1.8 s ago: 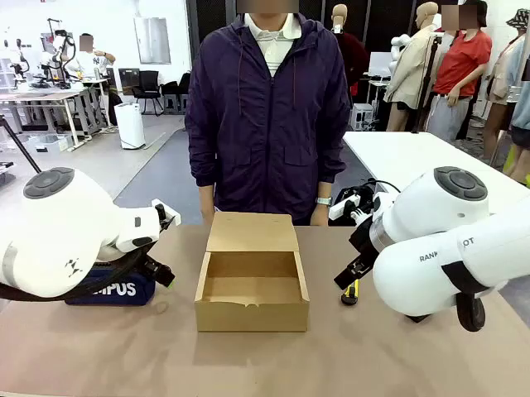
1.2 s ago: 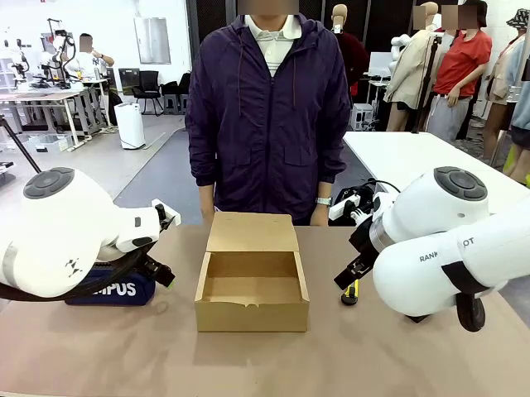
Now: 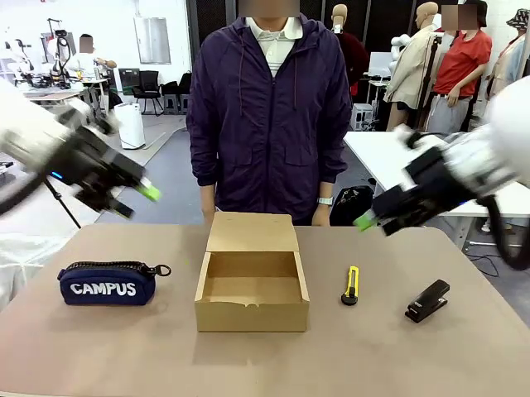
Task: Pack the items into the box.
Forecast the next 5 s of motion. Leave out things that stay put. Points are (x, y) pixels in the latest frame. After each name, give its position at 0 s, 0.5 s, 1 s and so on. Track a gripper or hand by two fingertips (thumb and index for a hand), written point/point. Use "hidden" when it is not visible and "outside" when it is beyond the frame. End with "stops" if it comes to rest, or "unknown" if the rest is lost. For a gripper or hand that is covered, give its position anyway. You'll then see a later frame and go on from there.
hand on the left: (214, 223)/(210, 232) (216, 223)/(213, 232) (222, 221)/(219, 231) (224, 211)/(222, 223) (210, 222)/(206, 230) (212, 222)/(208, 231) (214, 223)/(210, 232) (219, 223)/(216, 232) (224, 222)/(220, 232) stops
hand on the right: (313, 227)/(317, 236) (318, 225)/(322, 235) (329, 212)/(322, 217) (386, 245)/(416, 264) (380, 243)/(411, 261) (357, 230)/(374, 241) (335, 218)/(338, 222) (321, 219)/(321, 226) (321, 225)/(324, 235) stops
robot's left gripper: (159, 201)/(135, 216) outside outside outside stops
robot's right gripper: (383, 234)/(357, 228) outside outside outside outside (514, 245)/(491, 215) (480, 278)/(442, 280) (480, 278)/(442, 280) (467, 286)/(431, 287) (460, 286)/(424, 284) (452, 277)/(425, 284)

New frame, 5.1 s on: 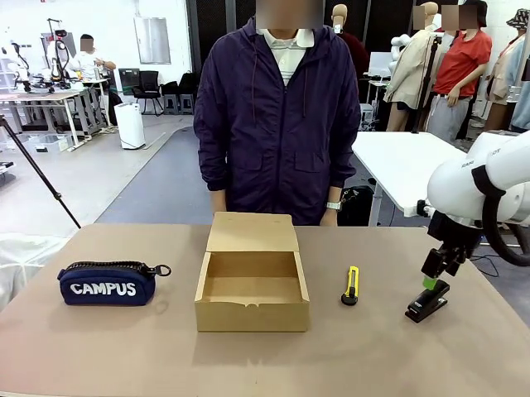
black stapler: (427, 300) (427, 300) (427, 300) (427, 300) (427, 300) (427, 300) (424, 299) (427, 297) (432, 295) (444, 278) (456, 259)
robot's right gripper: (449, 275)/(427, 286) (445, 282)/(458, 306) (435, 276)/(469, 302) (433, 276)/(464, 302) (416, 283)/(448, 306) (415, 289)/(443, 310) (423, 296)/(436, 307) (426, 305)/(426, 305) (426, 313)/(426, 313) (462, 281)/(462, 281) (464, 277)/(464, 277)

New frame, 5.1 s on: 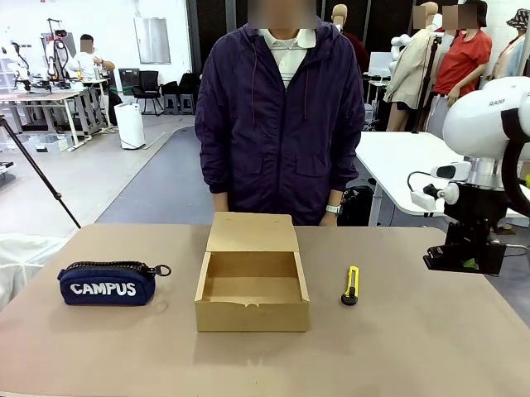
black stapler: (455, 260) (363, 222) (271, 230) (261, 252) (251, 275) (251, 277) (257, 294) stops
hand on the right: (320, 228)/(323, 238) (319, 228)/(321, 238) (319, 228)/(321, 238) (321, 228)/(323, 238) (323, 227)/(325, 237) (325, 227)/(327, 237) (325, 227)/(328, 237) (325, 227)/(328, 237) (325, 227)/(328, 237) (325, 226)/(327, 236) (319, 219)/(318, 228)
robot's right gripper: (463, 277)/(463, 277) (371, 239)/(371, 239) (277, 246)/(277, 246) (254, 285)/(254, 285) (258, 289)/(258, 289) (258, 284)/(259, 291) (259, 277)/(261, 290) (271, 256)/(272, 267) (364, 226)/(361, 210) (431, 252)/(436, 211) (450, 273)/(452, 233)

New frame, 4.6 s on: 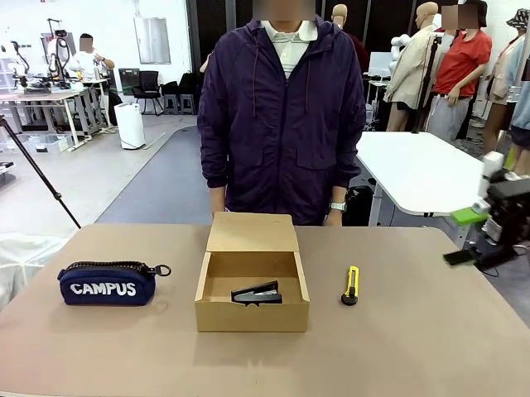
hand on the left: (224, 219)/(220, 229) (222, 219)/(219, 229) (221, 219)/(217, 229) (215, 221)/(211, 230) (207, 222)/(203, 231) (208, 222)/(204, 231) (214, 221)/(211, 230) (221, 220)/(218, 229) (227, 219)/(224, 229) (230, 218)/(227, 228) (223, 219)/(219, 229)
hand on the right: (325, 226)/(327, 236) (317, 218)/(315, 226) (310, 210)/(304, 216) (322, 223)/(337, 242) (328, 230)/(350, 253) (326, 227)/(343, 245) (321, 220)/(328, 231) (317, 213)/(313, 217) (317, 220)/(314, 224) (326, 225)/(329, 235) (321, 227)/(324, 237)
robot's right gripper: (442, 260)/(449, 218) (452, 272)/(455, 231) (456, 269)/(460, 228) (455, 270)/(459, 230) (455, 271)/(459, 230) (428, 262)/(414, 223) (363, 250)/(329, 227) (392, 263)/(354, 246) (386, 265)/(348, 251) (378, 277)/(343, 268) (368, 281)/(335, 274)

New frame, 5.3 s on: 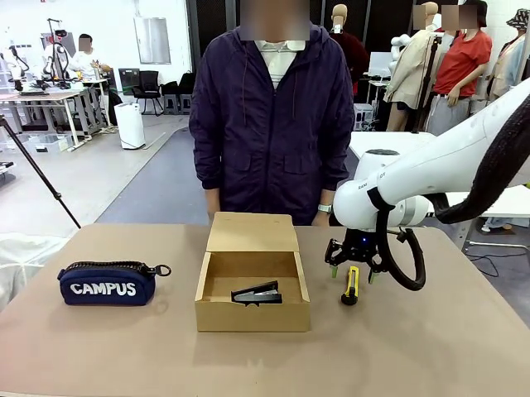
yellow utility knife: (351, 285) (351, 285) (350, 284) (350, 284) (352, 261) (331, 248) (303, 239) (276, 231) (264, 251) (258, 264) (258, 266)
robot's right gripper: (369, 282)/(335, 276) (368, 285)/(337, 279) (360, 285)/(345, 282) (357, 285)/(347, 283) (357, 265)/(347, 262) (371, 235)/(360, 232) (360, 235)/(349, 234) (277, 228)/(270, 230) (239, 247)/(236, 253) (255, 261)/(253, 268) (255, 257)/(252, 268)

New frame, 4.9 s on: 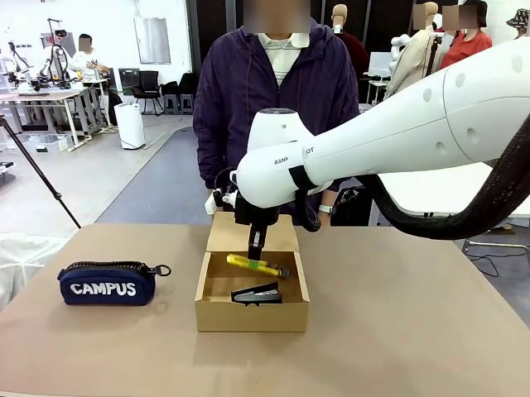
hand on the left: (222, 221)/(219, 231) (222, 221)/(219, 231) (222, 221)/(218, 231) (221, 221)/(218, 231) (221, 221)/(217, 231) (220, 221)/(217, 230) (223, 183)/(219, 186) (234, 89)/(227, 74) (245, 232)/(232, 243) (244, 230)/(232, 242) (243, 223)/(233, 236)
hand on the right: (315, 227)/(317, 237) (314, 227)/(316, 237) (313, 227)/(316, 237) (313, 227)/(315, 237) (312, 227)/(315, 237) (312, 227)/(314, 237) (305, 190)/(310, 194) (288, 99)/(299, 87) (255, 229)/(267, 244) (254, 226)/(265, 242) (253, 215)/(263, 231)
robot's left gripper: outside outside outside outside outside outside outside outside outside outside (117, 189)/(100, 220)
robot's right gripper: (255, 259)/(252, 267) (258, 251)/(251, 271) (280, 237)/(261, 249) (373, 236)/(345, 218) (434, 222)/(430, 185) (432, 223)/(427, 186) (434, 222)/(429, 185) (434, 222)/(429, 185) (434, 222)/(429, 185) (427, 220)/(420, 183) (365, 238)/(348, 210)

